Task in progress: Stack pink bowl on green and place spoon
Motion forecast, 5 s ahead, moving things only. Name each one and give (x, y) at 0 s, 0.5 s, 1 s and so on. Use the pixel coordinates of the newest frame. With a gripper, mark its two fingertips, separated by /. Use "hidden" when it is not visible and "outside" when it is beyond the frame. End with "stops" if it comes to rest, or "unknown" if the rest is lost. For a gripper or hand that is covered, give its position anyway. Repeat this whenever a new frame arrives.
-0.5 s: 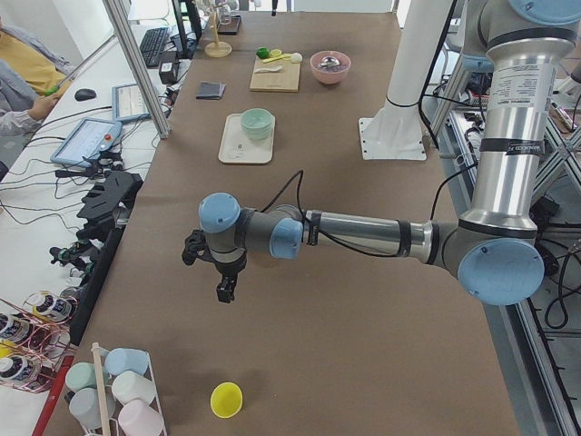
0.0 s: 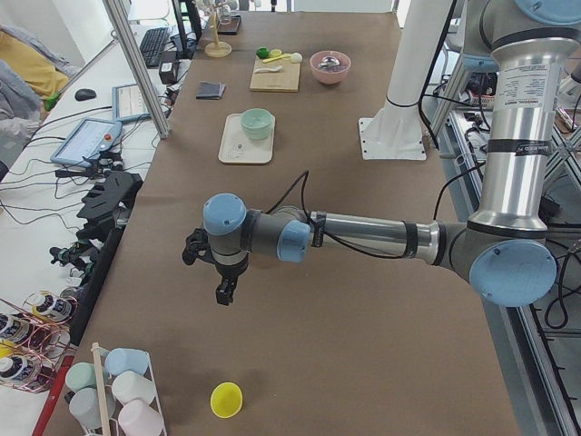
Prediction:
small pink bowl: hidden hidden hidden (253, 238) (253, 237) (251, 230) (250, 223) (243, 197) (232, 150) (236, 121) (247, 111)
robot's left gripper: (229, 299)/(241, 270) (226, 283)/(237, 255) (227, 283)/(236, 254) (235, 261)/(241, 235) (243, 266)/(250, 243) (247, 260)/(253, 241) (250, 247)/(252, 243) (242, 209)/(242, 209) (230, 153)/(230, 152) (241, 127)/(241, 127) (250, 122)/(250, 122)
robot's right gripper: (274, 12)/(276, 5) (275, 14)/(276, 8) (276, 22)/(276, 16) (277, 29)/(276, 22) (277, 32)/(276, 26) (278, 34)/(276, 27) (277, 34)/(276, 28) (269, 37)/(268, 31) (265, 54)/(265, 46) (268, 67)/(267, 59) (267, 71)/(266, 63)

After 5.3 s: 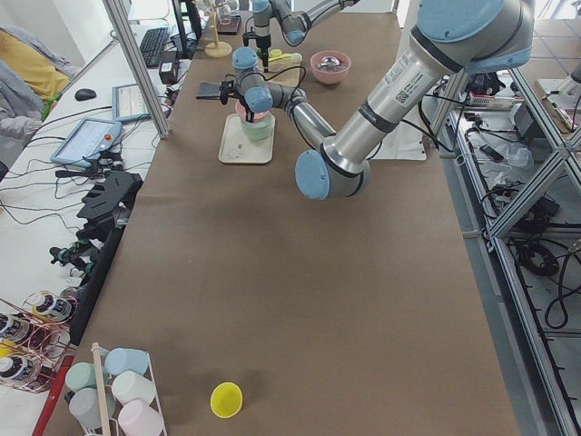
white spoon: (269, 70) (269, 70) (267, 68) (261, 77) (255, 89) (250, 99) (249, 107) stops
robot's left gripper: (252, 122)/(252, 121) (254, 122)/(254, 121) (253, 128)/(255, 112) (249, 142)/(252, 123) (243, 178)/(250, 158) (242, 189)/(250, 169) (241, 190)/(249, 169) (233, 202)/(241, 181) (232, 246)/(243, 223) (243, 283)/(253, 257) (245, 290)/(254, 264)
robot's right gripper: (267, 73)/(267, 64) (268, 74)/(268, 67) (266, 73)/(266, 71) (255, 73)/(255, 71) (245, 88)/(246, 87) (249, 110)/(250, 108) (247, 112)/(251, 108) (243, 82)/(250, 76) (254, 46)/(255, 39) (262, 27)/(260, 19) (263, 26)/(261, 17)

